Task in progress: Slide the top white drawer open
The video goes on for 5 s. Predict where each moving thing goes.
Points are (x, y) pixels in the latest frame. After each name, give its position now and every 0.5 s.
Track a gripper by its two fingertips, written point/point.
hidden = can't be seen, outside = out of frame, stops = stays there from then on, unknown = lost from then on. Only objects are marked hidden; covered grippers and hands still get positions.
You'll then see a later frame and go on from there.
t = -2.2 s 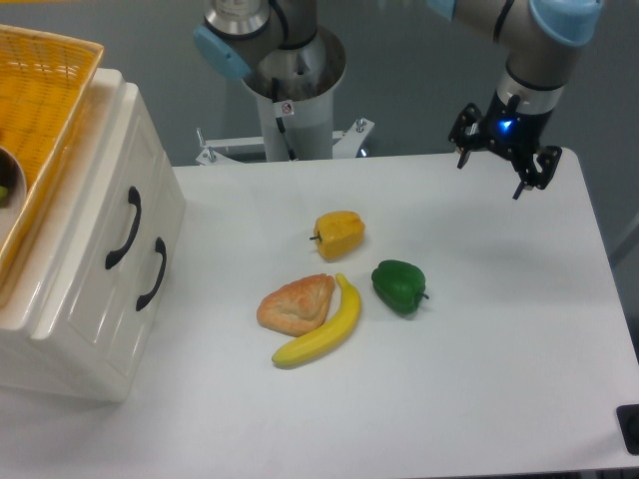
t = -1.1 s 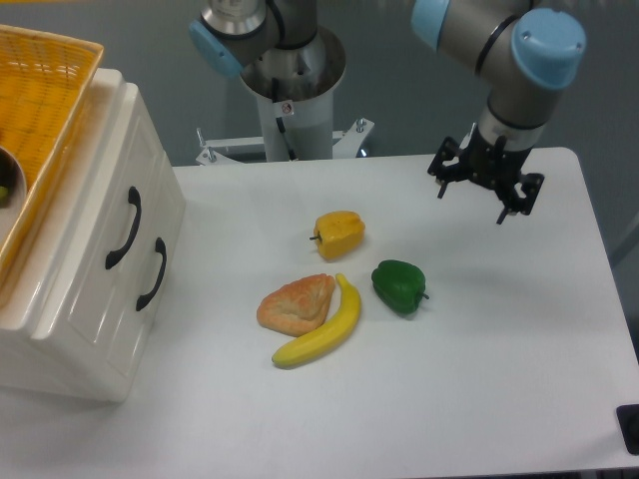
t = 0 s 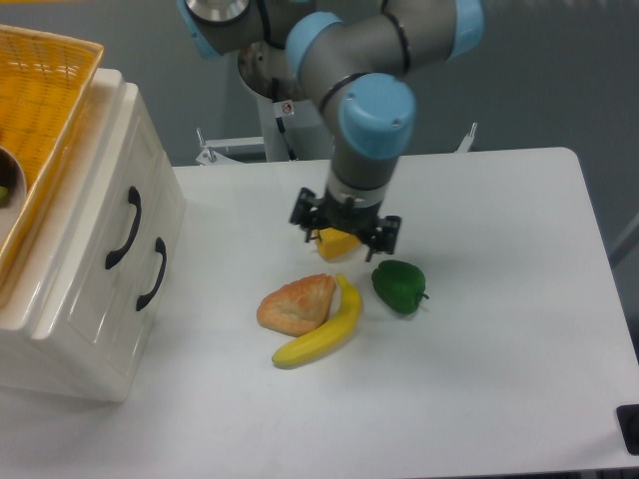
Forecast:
gripper: (364, 256)/(310, 238) (322, 261)/(266, 244) (280, 259)/(222, 246) (242, 259)/(184, 244) (221, 258)/(163, 241) (211, 256)/(153, 237) (203, 252)/(145, 232) (197, 248)/(139, 228) (191, 246)/(133, 224) stops

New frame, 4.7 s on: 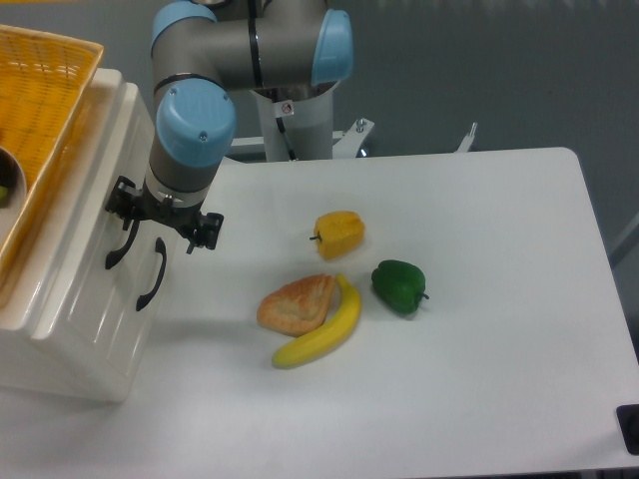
top white drawer: (40, 226) (40, 226) (40, 226) (41, 226) (44, 226) (50, 227) (60, 228) (74, 230) (94, 232) (112, 233) (130, 234)
gripper: (188, 247)/(130, 225) (189, 248)/(132, 227) (189, 249)/(132, 228) (191, 251)/(134, 230) (192, 250)/(135, 230) (197, 251)/(140, 231) (210, 253)/(153, 234) (224, 254)/(167, 237) (245, 256)/(187, 241) (266, 258)/(208, 246) (284, 257)/(227, 247)

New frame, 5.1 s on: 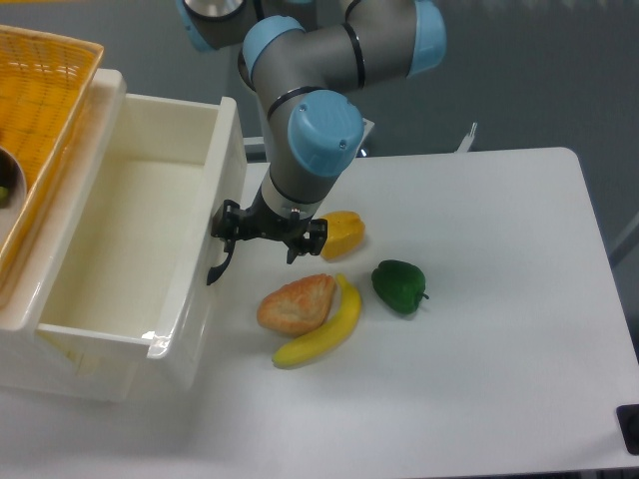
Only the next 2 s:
top white drawer: (132, 235) (149, 235) (161, 235) stops
gripper: (286, 257)/(229, 247) (306, 257)/(249, 245) (318, 257)/(261, 244) (323, 255)/(267, 242) (315, 257)/(259, 243)

